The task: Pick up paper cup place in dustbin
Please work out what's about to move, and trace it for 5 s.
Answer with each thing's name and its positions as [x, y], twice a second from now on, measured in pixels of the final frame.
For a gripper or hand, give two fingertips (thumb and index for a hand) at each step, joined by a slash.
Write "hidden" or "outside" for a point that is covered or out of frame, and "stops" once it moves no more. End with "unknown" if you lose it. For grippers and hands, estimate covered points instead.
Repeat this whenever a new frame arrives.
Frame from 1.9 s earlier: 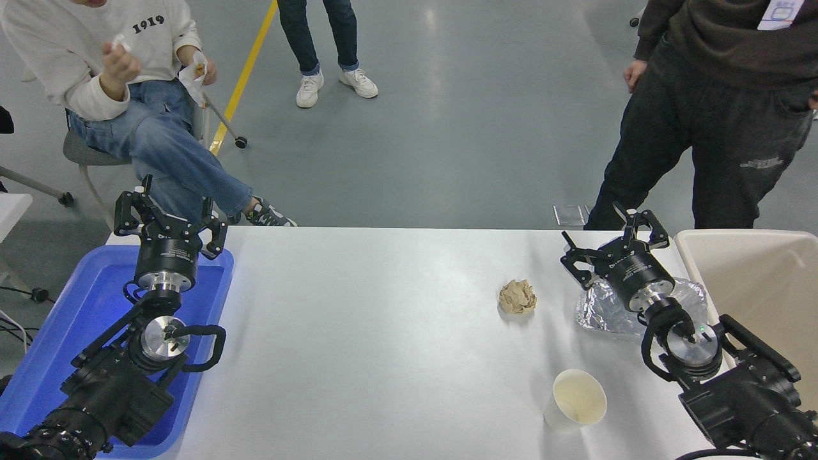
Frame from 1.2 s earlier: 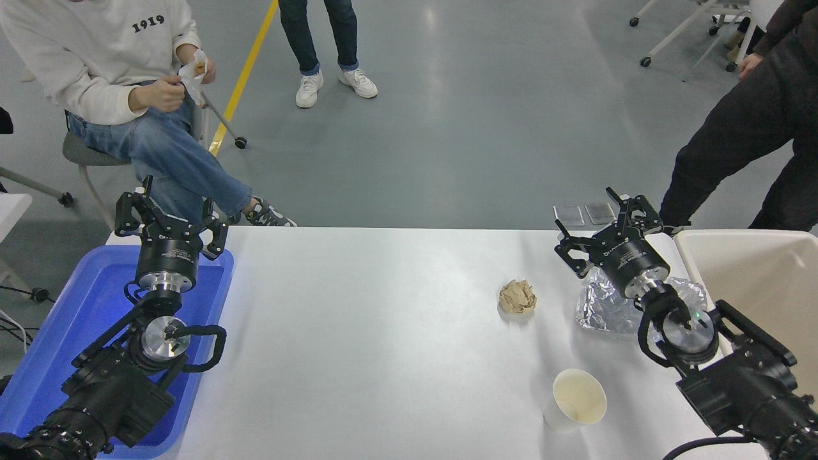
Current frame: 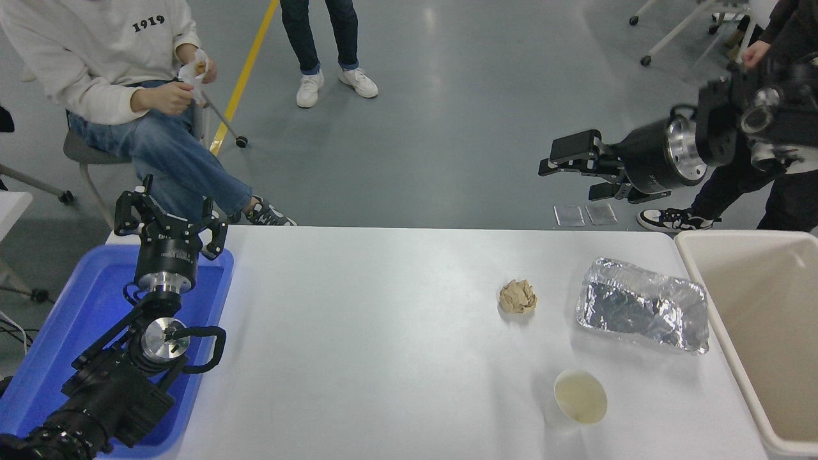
white paper cup: [575, 401] [575, 401] [575, 401] [575, 401] [575, 401] [575, 401] [575, 401] [575, 401] [592, 378] [646, 325] [700, 269]
seated person's left hand: [189, 87]/[193, 96] [192, 88]/[194, 97] [193, 89]/[196, 98] [193, 89]/[196, 98] [193, 90]/[196, 99] [196, 92]/[198, 101] [197, 93]/[199, 102] [197, 95]/[202, 103] [198, 97]/[204, 104] [198, 103]/[203, 113] [195, 110]/[200, 122]
robot's right gripper: [544, 173]/[589, 196] [584, 258]/[647, 257] [614, 253]/[687, 250] [634, 271]/[709, 269] [626, 357]/[691, 351] [602, 397]/[656, 387] [584, 405]/[634, 397] [597, 402]/[607, 400] [603, 389]/[603, 389] [661, 334]/[661, 334] [728, 263]/[728, 263]

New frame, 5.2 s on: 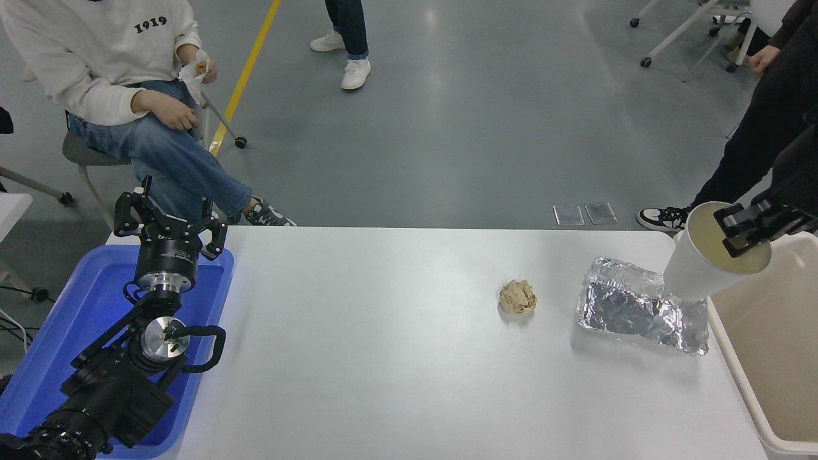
white paper cup: [714, 250] [773, 256] [815, 252] [817, 257] [815, 339] [809, 333] hidden hidden hidden hidden hidden
robot's right gripper: [737, 251]/[737, 251] [793, 256]/[793, 256] outside outside outside [812, 327]/outside [801, 305]/outside [759, 214]/[785, 258] [686, 154]/[703, 200] [632, 193]/[673, 222] [589, 245]/[647, 245]

